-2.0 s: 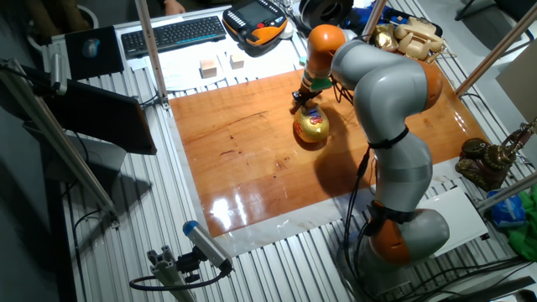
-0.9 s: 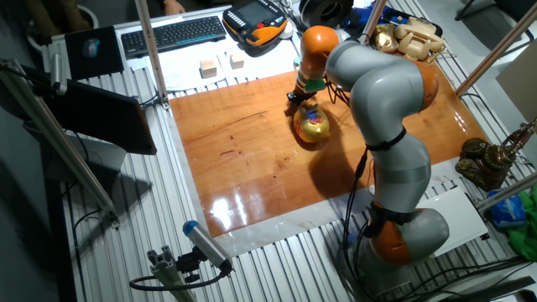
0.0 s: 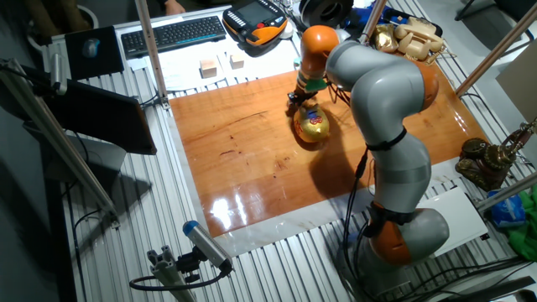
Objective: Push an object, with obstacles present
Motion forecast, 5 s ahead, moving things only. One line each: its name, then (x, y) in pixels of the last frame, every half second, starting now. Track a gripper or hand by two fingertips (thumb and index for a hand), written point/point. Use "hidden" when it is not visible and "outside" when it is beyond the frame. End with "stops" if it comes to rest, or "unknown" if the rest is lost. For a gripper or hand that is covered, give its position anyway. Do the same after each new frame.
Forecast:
gripper: (298, 104)/(298, 104) (310, 99)/(310, 99) (317, 95)/(317, 95) (308, 102)/(308, 102) (297, 103)/(297, 103) (297, 104)/(297, 104) (297, 103)/(297, 103) (297, 104)/(297, 104) (297, 104)/(297, 104) (295, 103)/(295, 103) (290, 103)/(290, 103)

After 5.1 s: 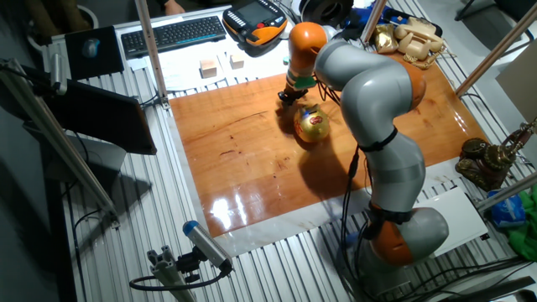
small wooden cube: (283, 106) (277, 107) (272, 109) (268, 111) stops
gripper: (288, 104)/(288, 104) (282, 105)/(282, 105) (277, 107)/(277, 107) (274, 108)/(274, 108) (272, 109)/(272, 109) (275, 104)/(275, 104) (270, 102)/(270, 102) (267, 102)/(267, 102) (265, 104)/(265, 104) stops

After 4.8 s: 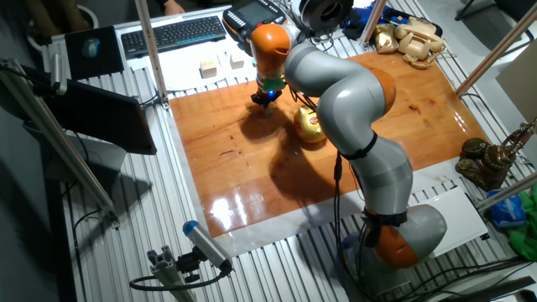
small wooden cube: (267, 113) (268, 115) (269, 119) (271, 123) (272, 125) (273, 128) (274, 130) (275, 132) (276, 134) stops
gripper: (265, 106)/(265, 106) (265, 108)/(265, 108) (267, 110)/(267, 110) (269, 113)/(269, 113) (270, 115)/(270, 115) (271, 118)/(271, 118) (273, 122)/(273, 122) (273, 125)/(273, 125) (274, 126)/(274, 126) (274, 128)/(274, 128) (276, 130)/(276, 130)

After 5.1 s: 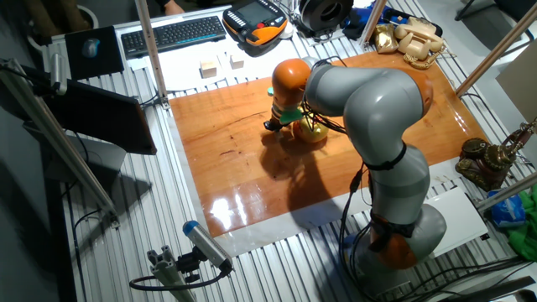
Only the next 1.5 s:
human hand: (183, 11)/(178, 15) (183, 11)/(178, 15) (190, 10)/(185, 14) (198, 9)/(194, 14)
gripper: (276, 130)/(276, 130) (275, 129)/(275, 129) (276, 119)/(276, 119) (280, 111)/(280, 111)

